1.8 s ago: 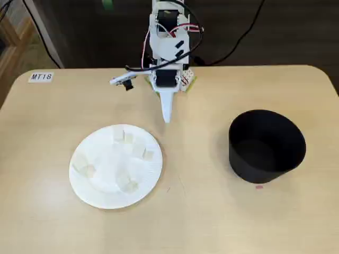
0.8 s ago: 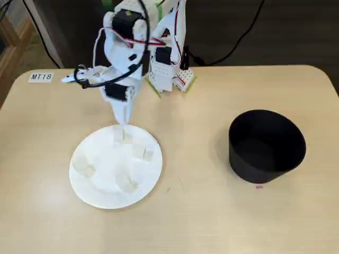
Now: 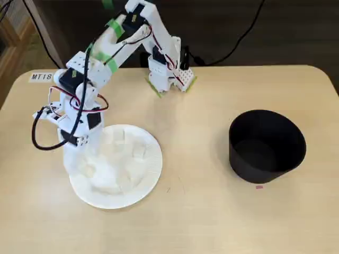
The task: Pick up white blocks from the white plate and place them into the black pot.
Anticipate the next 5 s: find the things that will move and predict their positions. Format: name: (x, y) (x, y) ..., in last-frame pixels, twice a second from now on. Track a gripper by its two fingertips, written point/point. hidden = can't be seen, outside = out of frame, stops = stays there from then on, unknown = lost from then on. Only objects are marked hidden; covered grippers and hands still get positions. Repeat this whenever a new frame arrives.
white block: (81, 163) (81, 163) (74, 161) (65, 158) (161, 146) (211, 155) (243, 159) (248, 158) stops
white robot gripper: (94, 156)/(72, 174) (91, 160)/(67, 173) (82, 157)/(64, 172) (71, 151)/(58, 169) (167, 139)/(171, 147) (226, 139)/(241, 143) (219, 131)/(233, 133) (131, 116)/(130, 118) (120, 122)/(117, 127) (119, 130)/(112, 143) (122, 128)/(115, 148)

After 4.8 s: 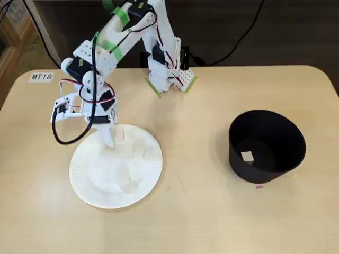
white block: (119, 134) (118, 134) (135, 132) (224, 128) (274, 131) (269, 146) (271, 161) stops
white robot gripper: (121, 127)/(113, 147) (123, 128)/(118, 147) (138, 130)/(137, 140) (222, 128)/(233, 133) (269, 131)/(288, 133) (259, 138)/(275, 140) (227, 134)/(230, 134) (160, 145)/(163, 149) (141, 157)/(147, 170) (128, 166)/(135, 184) (122, 170)/(131, 186)

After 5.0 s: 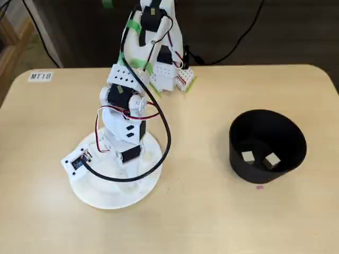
white block: (272, 161) (272, 161) (272, 161) (272, 161) (272, 161) (271, 159) (269, 154) stops
white block: (123, 180) (149, 179) (175, 177) (204, 169) (246, 141) (272, 150) (262, 164) (257, 164) stops
white robot gripper: (122, 170)/(131, 186) (146, 171)/(156, 185) (170, 171)/(182, 185) (198, 167)/(210, 178) (241, 143)/(254, 149) (260, 135)/(282, 139) (211, 137)/(220, 139) (150, 141)/(151, 145) (139, 144)/(135, 161) (139, 146)/(134, 164) (138, 147)/(132, 164)

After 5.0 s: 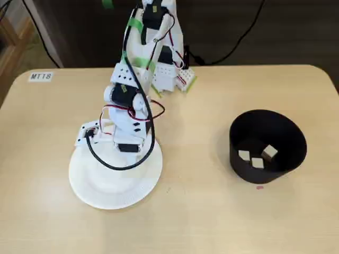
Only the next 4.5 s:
white block: (138, 152) (156, 148) (263, 121) (259, 136) (254, 151) stops
white robot gripper: (138, 147)/(132, 164) (156, 145)/(155, 155) (258, 123)/(276, 124) (259, 130)/(283, 127) (229, 118)/(251, 114) (180, 106)/(181, 108) (176, 124)/(177, 126) (174, 131)/(174, 133) stops

